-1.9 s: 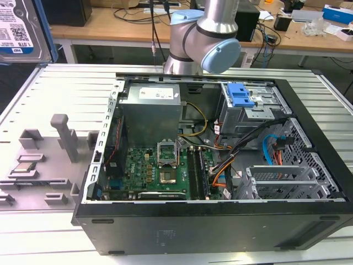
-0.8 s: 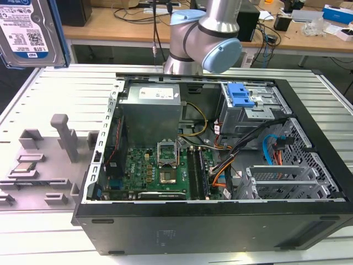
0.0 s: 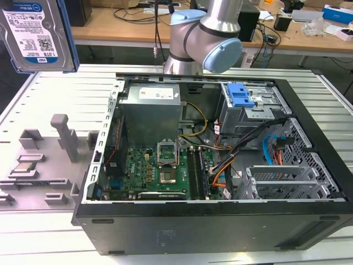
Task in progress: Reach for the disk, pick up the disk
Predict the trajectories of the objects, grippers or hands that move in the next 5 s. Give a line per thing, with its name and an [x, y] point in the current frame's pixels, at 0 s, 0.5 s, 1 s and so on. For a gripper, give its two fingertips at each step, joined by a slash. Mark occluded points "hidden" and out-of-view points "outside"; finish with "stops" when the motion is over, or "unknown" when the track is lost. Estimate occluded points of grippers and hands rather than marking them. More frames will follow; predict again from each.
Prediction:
hard disk in blue caddy: [36, 30] [40, 33] [55, 35] [69, 36] [82, 37] [92, 37] [101, 37] [109, 38] [117, 38] [125, 38] [134, 38]
black two-finger gripper: [3, 9]/[11, 7] [9, 13]/[17, 9] [27, 15]/[33, 12] [45, 17]/[50, 13] [60, 17]/[64, 13] [71, 18]/[75, 14] [82, 18]/[85, 14] [91, 18]/[94, 15] [100, 19]/[103, 15] [109, 19]/[111, 15] [118, 19]/[120, 15]

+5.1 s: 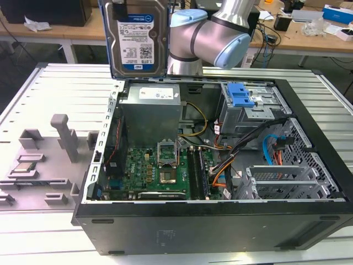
hard disk in blue caddy: [135, 38] [146, 38] [156, 38] [167, 39] [177, 39] [183, 39] [185, 40] [186, 41] [187, 45] [188, 49] [189, 53]
black two-finger gripper: [120, 19]/[121, 15] [131, 20]/[132, 16] [142, 20]/[143, 16] [154, 21]/[153, 17] [164, 21]/[164, 17] [170, 21]/[170, 18] [173, 22]/[172, 18] [174, 24]/[173, 20] [174, 29]/[174, 24] [175, 34]/[174, 29] [175, 39]/[175, 34]

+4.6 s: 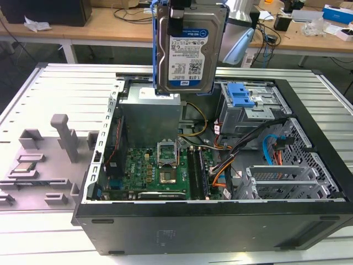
hard disk in blue caddy: [189, 50] [190, 54] [191, 58] [192, 63] [193, 68] [194, 73] [195, 79] [197, 85] [198, 90] [199, 96] [200, 102]
black two-finger gripper: [175, 35]/[174, 30] [176, 40]/[175, 35] [176, 45]/[176, 40] [177, 51]/[176, 46] [177, 56]/[176, 50] [178, 61]/[177, 55] [179, 68]/[178, 61] [180, 75]/[179, 67] [180, 81]/[179, 73] [181, 87]/[180, 78] [182, 95]/[181, 85]

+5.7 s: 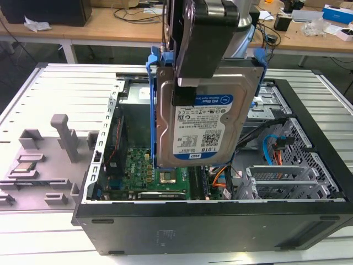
hard disk in blue caddy: [202, 112] [204, 120] [206, 128] [208, 136] [214, 136] [221, 136] [228, 135] [235, 135] [244, 133] [253, 132] [262, 130]
black two-finger gripper: [184, 105]/[182, 96] [184, 113]/[183, 103] [185, 122]/[184, 110] [186, 131]/[185, 119] [194, 132]/[192, 119] [202, 132]/[199, 120] [209, 133]/[206, 120] [218, 133]/[214, 120] [229, 130]/[224, 118] [240, 128]/[235, 116] [251, 126]/[245, 114]

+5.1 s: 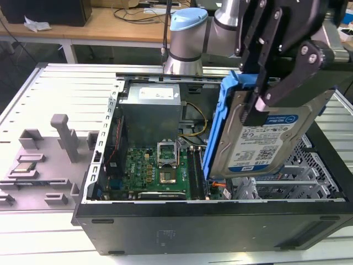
hard disk in blue caddy: [264, 130] [273, 128] [282, 127] [290, 127] [292, 129] [295, 130] [298, 131] [301, 132] [304, 133] stops
black two-finger gripper: [253, 125]/[247, 113] [265, 124]/[259, 112] [275, 123]/[268, 111] [284, 123]/[276, 111] [286, 125]/[279, 113] [289, 127]/[281, 115] [293, 128]/[285, 116] [296, 129]/[289, 118] [301, 131]/[293, 120] [301, 133]/[293, 122] [303, 133]/[295, 122]

